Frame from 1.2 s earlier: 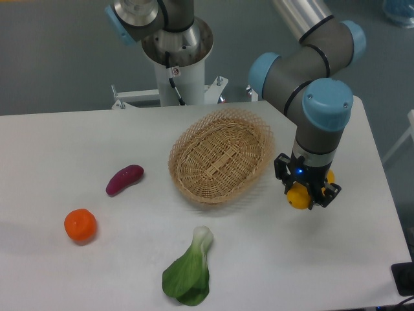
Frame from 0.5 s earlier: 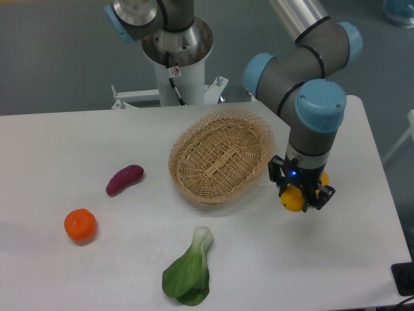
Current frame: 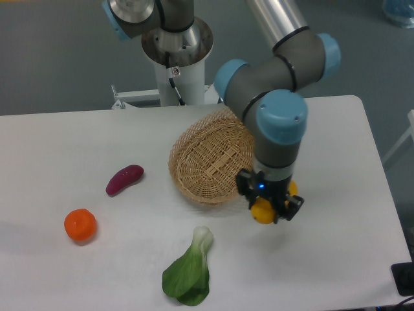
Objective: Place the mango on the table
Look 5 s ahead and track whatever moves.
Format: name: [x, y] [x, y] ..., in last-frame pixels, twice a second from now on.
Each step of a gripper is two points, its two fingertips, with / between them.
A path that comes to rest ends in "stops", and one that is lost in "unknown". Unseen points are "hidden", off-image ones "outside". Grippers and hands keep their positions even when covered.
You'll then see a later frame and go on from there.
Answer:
yellow mango: [274, 201] [232, 211] [199, 214] [167, 216] [141, 219] [138, 222] stops
gripper: [273, 217]/[259, 209] [231, 228]/[217, 220] [180, 236]/[168, 228] [144, 238]/[132, 229] [136, 235]/[123, 222] [137, 238]/[116, 218] [149, 242]/[123, 219] [192, 246]/[162, 227] [239, 238]/[205, 220] [270, 222]/[237, 204] [301, 205]/[270, 184]

